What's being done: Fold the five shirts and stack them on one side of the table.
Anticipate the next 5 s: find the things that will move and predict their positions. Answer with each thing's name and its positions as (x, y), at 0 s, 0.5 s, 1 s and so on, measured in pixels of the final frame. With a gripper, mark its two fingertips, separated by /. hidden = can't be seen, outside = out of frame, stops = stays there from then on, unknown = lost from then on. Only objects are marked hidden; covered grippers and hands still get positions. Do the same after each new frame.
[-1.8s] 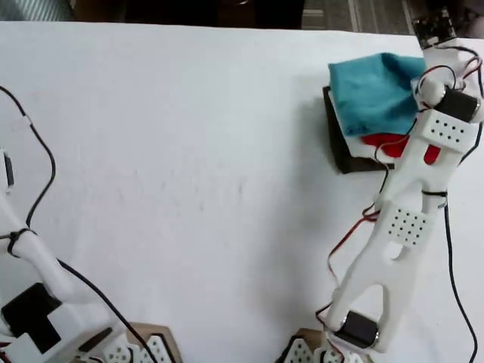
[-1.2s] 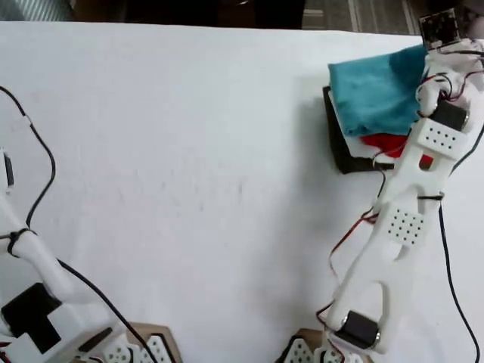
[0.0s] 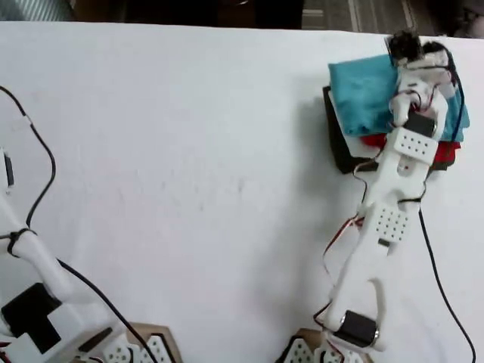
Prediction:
left gripper: outside outside outside outside outside outside outside outside outside (108, 249)/(114, 251) (121, 254)/(127, 255)
right gripper: (412, 63)/(418, 61) (427, 63)/(433, 63) (442, 63)/(448, 64) (391, 82)/(397, 83) (387, 83)/(394, 83) (408, 83)/(415, 84) (423, 91)/(429, 91) (396, 124)/(402, 124) (369, 157)/(375, 156) (342, 198)/(348, 196) (323, 253)/(329, 251)

